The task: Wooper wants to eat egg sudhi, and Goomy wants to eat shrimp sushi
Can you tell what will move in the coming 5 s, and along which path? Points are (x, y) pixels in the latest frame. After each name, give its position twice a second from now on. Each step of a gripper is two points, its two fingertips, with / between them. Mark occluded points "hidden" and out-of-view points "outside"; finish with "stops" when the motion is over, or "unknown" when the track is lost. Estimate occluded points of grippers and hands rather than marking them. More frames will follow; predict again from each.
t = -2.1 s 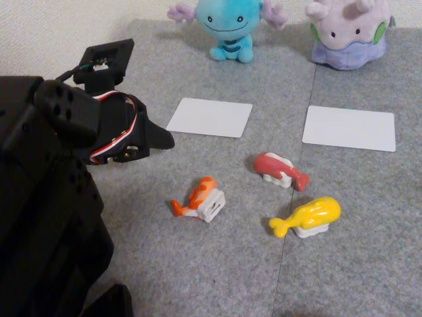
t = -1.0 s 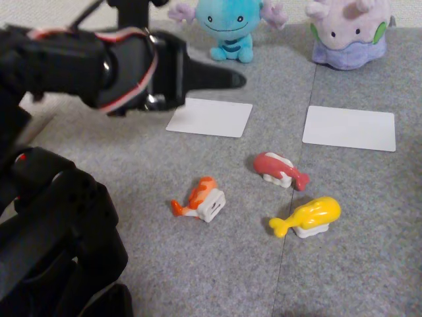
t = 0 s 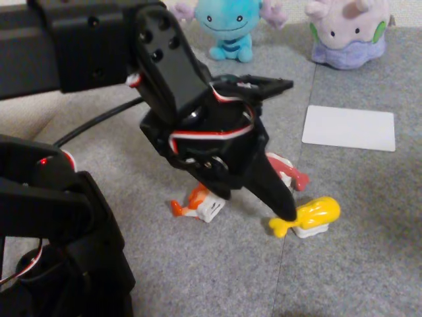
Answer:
yellow egg sushi toy: (309, 217) (309, 217) (309, 217) (309, 217) (309, 217) (309, 217) (310, 220) (312, 222) (315, 215) (320, 204) (321, 205)
gripper: (230, 201)/(271, 217) (276, 185)/(323, 201) (269, 212)/(311, 231) (282, 204)/(313, 218) (285, 205)/(316, 218) (288, 215)/(317, 229) (294, 224)/(312, 234) (310, 213)/(328, 222) (300, 219)/(317, 229) (303, 218)/(303, 218) (302, 192)/(318, 200)

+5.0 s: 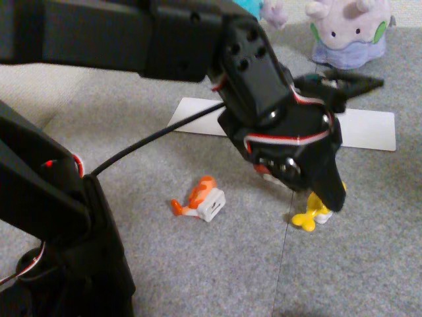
yellow egg sushi toy: (321, 205) (321, 205) (321, 204) (309, 203) (263, 113) (199, 84) (206, 116) stops
gripper: (303, 197)/(319, 205) (306, 203)/(323, 212) (311, 204)/(319, 208) (309, 205)/(310, 205) (256, 93)/(257, 94) (197, 85)/(197, 85) (207, 124)/(214, 126) (195, 104)/(225, 110) (160, 108)/(196, 111) (178, 172)/(215, 178) (187, 199)/(224, 204)

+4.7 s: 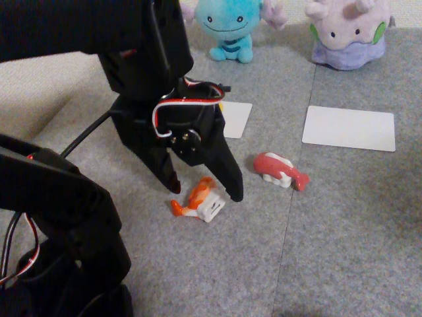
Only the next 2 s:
orange shrimp sushi toy: (202, 200) (202, 200) (196, 201) (218, 157) (275, 106)
gripper: (182, 195)/(220, 201) (186, 209)/(221, 214) (188, 208)/(201, 210) (215, 160)/(228, 162) (275, 96)/(288, 97)

